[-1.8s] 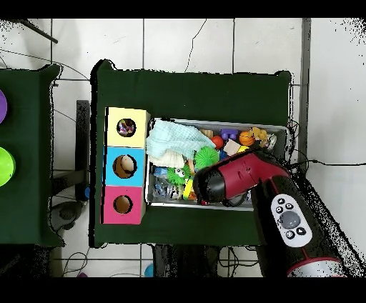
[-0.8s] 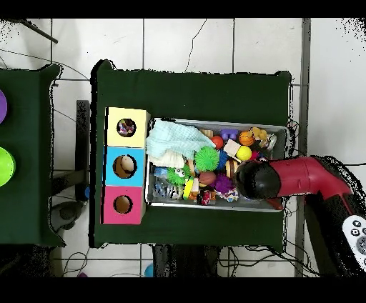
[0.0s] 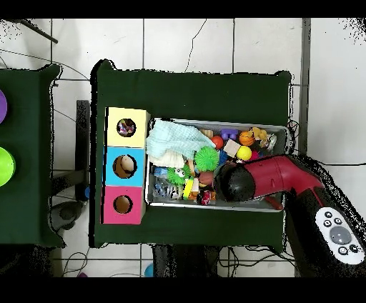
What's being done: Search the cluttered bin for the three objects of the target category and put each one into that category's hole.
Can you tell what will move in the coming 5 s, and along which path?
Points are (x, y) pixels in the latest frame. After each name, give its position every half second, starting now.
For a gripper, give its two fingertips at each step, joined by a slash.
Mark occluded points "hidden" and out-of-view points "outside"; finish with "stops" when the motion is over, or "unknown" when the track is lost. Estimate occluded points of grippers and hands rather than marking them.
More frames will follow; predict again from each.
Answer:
gripper: (225, 173)/(233, 165) (218, 179)/(226, 170) (226, 190)/(233, 182) (230, 201)/(236, 192) (226, 198)/(232, 190) (229, 197)/(235, 189) (232, 197)/(237, 191) (237, 197)/(237, 197) (237, 197)/(237, 197) (242, 188)/(242, 188) (239, 159)/(239, 159)

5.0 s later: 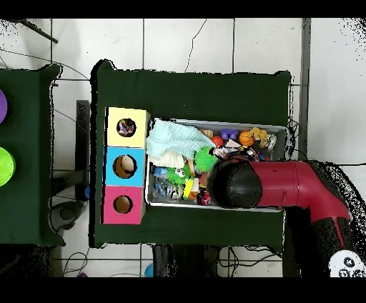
colorful patterned cloth: (229, 154) (192, 138) (150, 137) (121, 132) (114, 125) (115, 127) (116, 130) (113, 131) (109, 129) (118, 127) (123, 130)
gripper: (236, 155)/(236, 155) (202, 141)/(202, 141) (161, 140)/(161, 140) (132, 133)/(132, 133) (121, 125)/(121, 125) (124, 129)/(124, 129) (127, 133)/(127, 133) (122, 133)/(122, 133) (117, 129)/(117, 129) (127, 131)/(127, 131) (130, 134)/(130, 134)

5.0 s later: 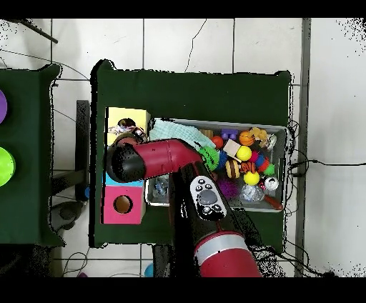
gripper: (130, 134)/(130, 134) (130, 132)/(130, 132) (128, 131)/(128, 131) (123, 129)/(130, 124) (123, 129)/(130, 123) (123, 131)/(130, 124) (125, 131)/(131, 125) (125, 131)/(131, 125) (132, 128)/(132, 128) (133, 128)/(133, 128) (129, 131)/(137, 123)

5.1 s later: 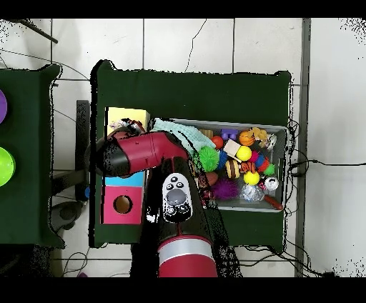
gripper: (129, 131)/(137, 123) (133, 131)/(141, 123) (136, 135)/(144, 127) (142, 136)/(151, 129) (133, 138)/(144, 132) (124, 138)/(128, 135) (121, 133)/(121, 133) (113, 127)/(113, 127) (111, 132)/(111, 132) (117, 132)/(117, 132) (120, 131)/(120, 131)

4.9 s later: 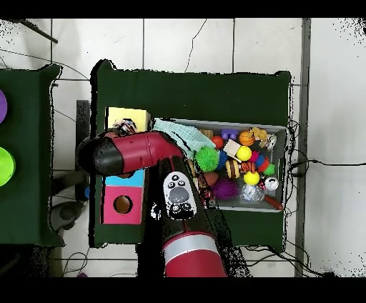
gripper: (120, 131)/(120, 131) (121, 134)/(121, 134) (122, 136)/(122, 136) (122, 135)/(122, 135) (123, 133)/(123, 133) (124, 132)/(124, 132) (127, 131)/(127, 131) (133, 123)/(133, 123) (134, 120)/(134, 120) (130, 123)/(130, 123) (127, 126)/(127, 126)

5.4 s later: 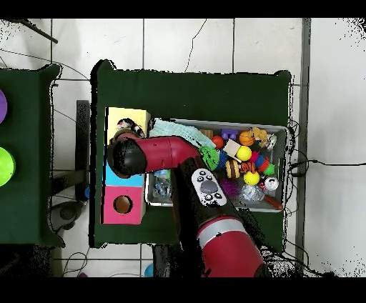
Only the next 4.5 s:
gripper: (127, 130)/(127, 130) (127, 131)/(127, 131) (127, 131)/(127, 131) (128, 138)/(128, 138) (128, 142)/(128, 142) (131, 130)/(131, 130) (127, 126)/(127, 126) (126, 132)/(126, 132) (126, 131)/(126, 131) (127, 129)/(127, 129)

